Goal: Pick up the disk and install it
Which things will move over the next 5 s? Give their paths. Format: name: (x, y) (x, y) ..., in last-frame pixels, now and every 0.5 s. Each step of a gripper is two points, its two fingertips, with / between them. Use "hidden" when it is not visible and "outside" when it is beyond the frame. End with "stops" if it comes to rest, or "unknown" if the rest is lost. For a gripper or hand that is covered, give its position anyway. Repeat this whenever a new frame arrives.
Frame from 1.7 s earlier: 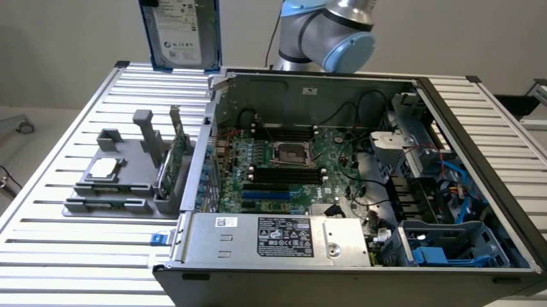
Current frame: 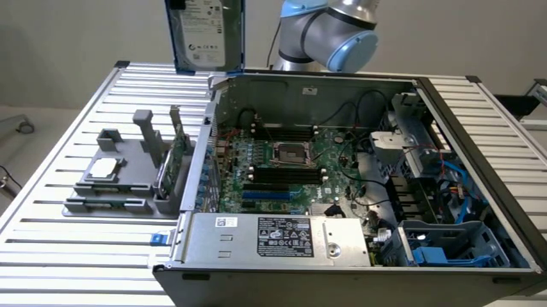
hard disk in blue caddy: (207, 27) (212, 27) (218, 28) (224, 28) (229, 28) (236, 28) (242, 29) (247, 29) (253, 29) (258, 29) (265, 30)
gripper: (180, 3)/(178, 9) (186, 4)/(184, 10) (190, 4)/(189, 10) (196, 4)/(195, 10) (203, 4)/(202, 10) (209, 5)/(209, 10) (216, 5)/(216, 11) (222, 5)/(222, 11) (227, 5)/(228, 11) (233, 6)/(235, 11) (240, 6)/(241, 12)

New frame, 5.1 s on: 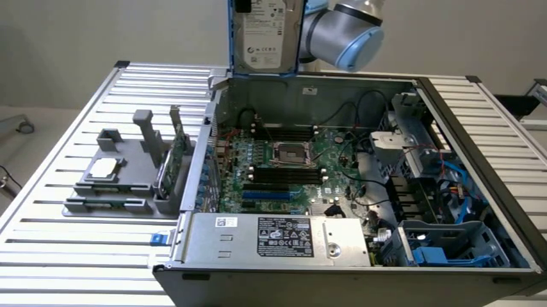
hard disk in blue caddy: (266, 30) (272, 30) (278, 30) (284, 31) (289, 32) (294, 34) (300, 36) (307, 39) (313, 41) (320, 44) (328, 46)
gripper: (241, 6)/(243, 12) (247, 6)/(250, 12) (254, 6)/(257, 12) (260, 7)/(263, 12) (264, 8)/(267, 13) (269, 10)/(273, 15) (275, 11)/(279, 17) (281, 13)/(286, 20) (287, 16)/(292, 23) (293, 20)/(298, 27) (300, 24)/(306, 32)

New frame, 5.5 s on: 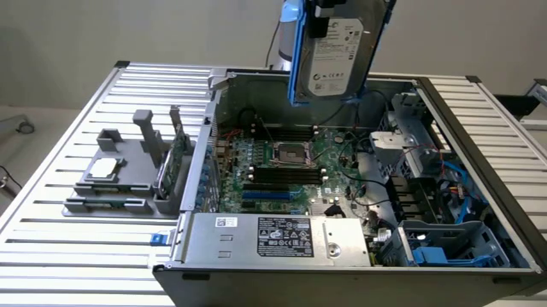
hard disk in blue caddy: (338, 49) (349, 53) (361, 57) (374, 62) (386, 66) (399, 71) (408, 75) (416, 80) (429, 86) (443, 93) (456, 101)
gripper: (309, 28)/(315, 36) (320, 33)/(327, 41) (332, 37)/(339, 46) (344, 42)/(353, 51) (357, 47)/(367, 57) (369, 51)/(379, 62) (378, 56)/(389, 67) (384, 60)/(396, 71) (396, 65)/(409, 77) (410, 71)/(424, 84) (424, 78)/(439, 92)

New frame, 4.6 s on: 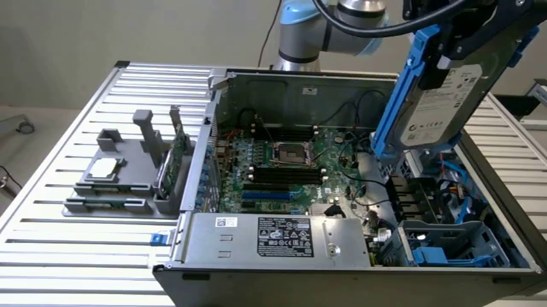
hard disk in blue caddy: (446, 95) (459, 102) (468, 108) (474, 113) (484, 121) (492, 128) (496, 133) (499, 136) (502, 138) (504, 141) (505, 141)
gripper: (413, 73)/(427, 86) (427, 79)/(442, 93) (438, 86)/(454, 100) (445, 91)/(461, 106) (457, 97)/(475, 113) (469, 104)/(488, 121) (476, 108)/(495, 125) (479, 109)/(498, 127) (485, 113)/(504, 131) stops

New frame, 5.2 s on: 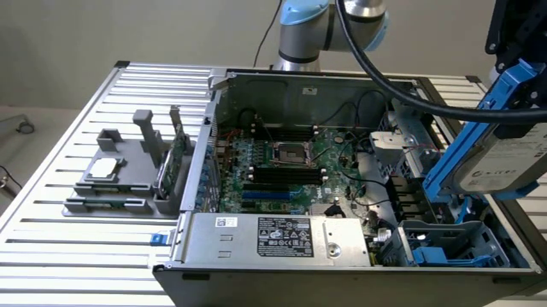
hard disk in blue caddy: (506, 142) (507, 143) (509, 145) (511, 147) (510, 150) (509, 151) (509, 152) (508, 153) (507, 155) (504, 159) (499, 166)
gripper: (489, 114)/(505, 133) (490, 114)/(505, 133) (494, 114)/(507, 134) (497, 117)/(510, 136) (495, 120)/(508, 139) (493, 123)/(506, 142) (493, 123)/(506, 142) (492, 123)/(505, 142) (491, 125)/(503, 144) (487, 131)/(499, 150) (482, 139)/(493, 158)

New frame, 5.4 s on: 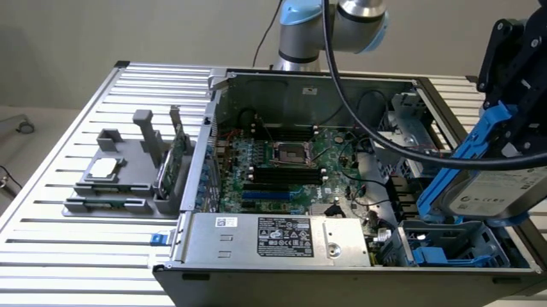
hard disk in blue caddy: (495, 172) (491, 178) (487, 184) (483, 190) (481, 194) (480, 196) (478, 198) (476, 199) (474, 201) (472, 204) (470, 205)
gripper: (478, 145)/(489, 164) (471, 151)/(483, 170) (467, 158)/(478, 177) (465, 165)/(476, 184) (465, 168)/(475, 188) (463, 170)/(474, 189) (462, 172)/(473, 192) (461, 174)/(472, 193) (459, 176)/(469, 196) (457, 179)/(467, 198) (456, 181)/(466, 200)

